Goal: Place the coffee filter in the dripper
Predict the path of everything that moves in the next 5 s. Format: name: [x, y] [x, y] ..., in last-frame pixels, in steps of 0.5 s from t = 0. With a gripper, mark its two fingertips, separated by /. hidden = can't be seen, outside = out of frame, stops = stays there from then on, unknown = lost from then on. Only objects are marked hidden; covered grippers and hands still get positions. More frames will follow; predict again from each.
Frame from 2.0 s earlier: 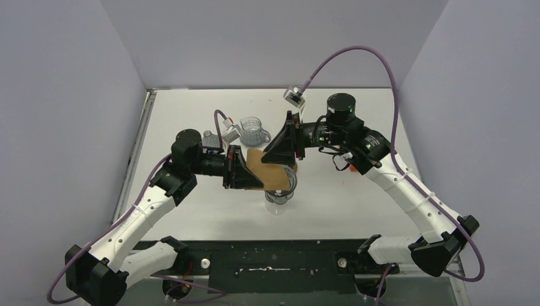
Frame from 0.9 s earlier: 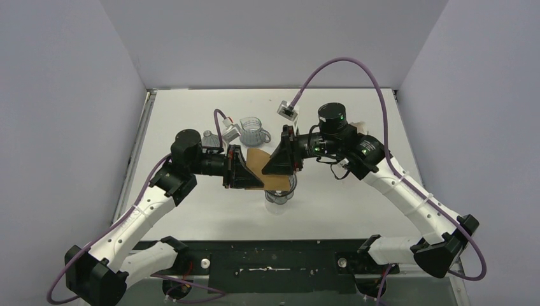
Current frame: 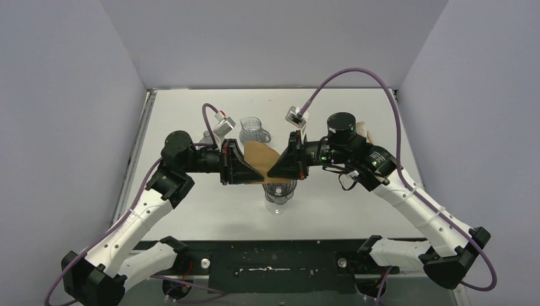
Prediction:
brown paper coffee filter: [263, 164] [262, 167] [263, 169] [264, 171] hidden [267, 175] [268, 174] [274, 171] [278, 170] stops
robot's left gripper: [264, 176]/[264, 177] [261, 168]/[263, 179] [246, 156]/[255, 171] [241, 141]/[253, 159] [262, 150]/[275, 170] [258, 148]/[272, 167] [263, 155]/[274, 169] [271, 164]/[272, 166] [276, 166]/[277, 168] [275, 165]/[276, 166] [271, 163]/[272, 164]
robot's right gripper: [267, 174]/[268, 172] [266, 176]/[266, 174] [272, 178]/[272, 176] [277, 171]/[277, 169] [274, 170]/[274, 168] [277, 173]/[276, 171] [277, 173]/[276, 171] [280, 174]/[279, 171] [281, 177]/[279, 170] [276, 179]/[275, 175] [277, 184]/[276, 182]

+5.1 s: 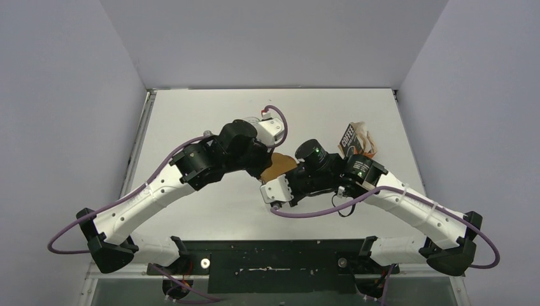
robot's left gripper: [271, 162]/[272, 164] [272, 166]/[274, 167] [273, 170]/[274, 171] [275, 174]/[276, 175] [276, 174]/[277, 176] [274, 174]/[278, 178] [270, 174]/[276, 180] [268, 174]/[275, 180] [267, 175]/[275, 181] [271, 170]/[280, 177] [262, 164]/[271, 173]
robot's right gripper: [278, 187]/[277, 185] [282, 192]/[281, 190] [281, 195]/[280, 190] [284, 196]/[281, 183] [285, 189]/[285, 172] [287, 179]/[296, 160] [287, 170]/[289, 168] [278, 171]/[280, 170] [276, 173]/[278, 172] [281, 181]/[283, 180] [279, 180]/[280, 179]

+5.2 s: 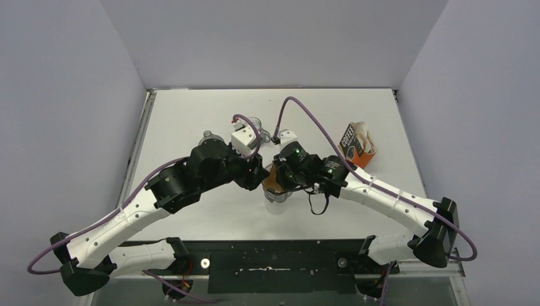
robot's left gripper: [259, 164]/[269, 172] [255, 163]/[266, 172] [255, 165]/[265, 174] [255, 167]/[265, 176] [255, 168]/[265, 176] [256, 169]/[266, 177] [256, 169]/[266, 178] [255, 168]/[265, 177] [242, 165]/[254, 172] [225, 165]/[238, 170] [221, 165]/[234, 170]
robot's right gripper: [278, 180]/[279, 179] [277, 183]/[280, 181] [274, 188]/[282, 184] [275, 190]/[278, 188] [276, 192]/[278, 191] [276, 192]/[280, 189] [274, 185]/[280, 182] [279, 175]/[285, 172] [306, 161]/[312, 160] [312, 184]/[314, 183] [301, 204]/[303, 204]

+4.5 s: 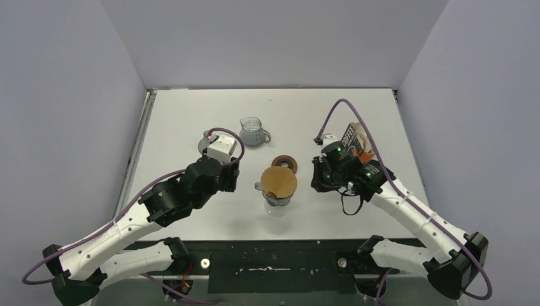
brown paper coffee filter: [278, 182] [278, 182] [278, 182] [274, 180] [257, 177] [239, 171] [217, 164] [195, 157] [181, 152] stops
clear glass dripper with handle: [278, 189] [278, 189] [278, 189] [273, 189] [256, 186] [242, 183] hidden hidden hidden hidden hidden
robot's left gripper: [225, 165]/[238, 170] [221, 165]/[234, 170] [213, 162]/[234, 168] [210, 158]/[237, 166] stops
robot's right gripper: [312, 184]/[314, 184] [300, 204]/[302, 204] [290, 206]/[291, 206] [279, 214]/[280, 214] [263, 215]/[264, 215] [245, 208]/[246, 208] [222, 198]/[222, 199] [203, 192]/[204, 192] [199, 191]/[200, 191] [212, 185]/[213, 185] [230, 158]/[233, 158]

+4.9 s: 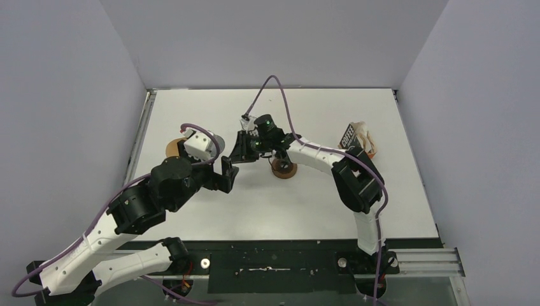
grey glass pitcher: [253, 133] [253, 133] [253, 133] [253, 133] [252, 133] [251, 134] [253, 134] [257, 136] [266, 155] [275, 175] [284, 195]
robot's right gripper: [228, 161]/[231, 161] [243, 127]/[250, 126] [253, 114]/[262, 112] [256, 124]/[265, 122] [256, 126]/[262, 124] [258, 125]/[261, 125] [259, 127]/[261, 126] [263, 126]/[266, 125] [270, 143]/[272, 142] [289, 166]/[291, 165] [293, 184]/[295, 183]

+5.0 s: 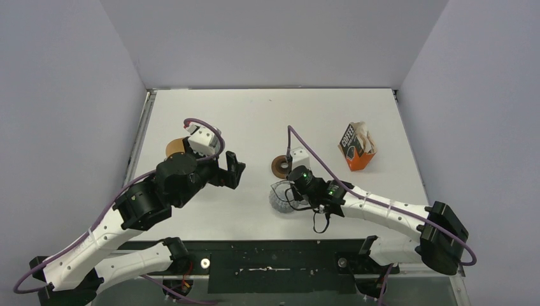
robot's left gripper: [217, 153]/[244, 164] [218, 154]/[245, 164] [220, 153]/[247, 164] [219, 153]/[247, 164] [214, 151]/[242, 162] [206, 151]/[235, 161] [202, 152]/[231, 162] [201, 153]/[230, 162] [201, 154]/[229, 163] [198, 154]/[227, 163] [196, 155]/[225, 164]
robot's right gripper: [293, 186]/[296, 185] [294, 191]/[296, 190] [292, 191]/[297, 190] [282, 178]/[293, 175] [269, 159]/[282, 156] [244, 139]/[256, 136] [221, 130]/[231, 128] [214, 132]/[224, 130] [209, 131]/[219, 129] stops

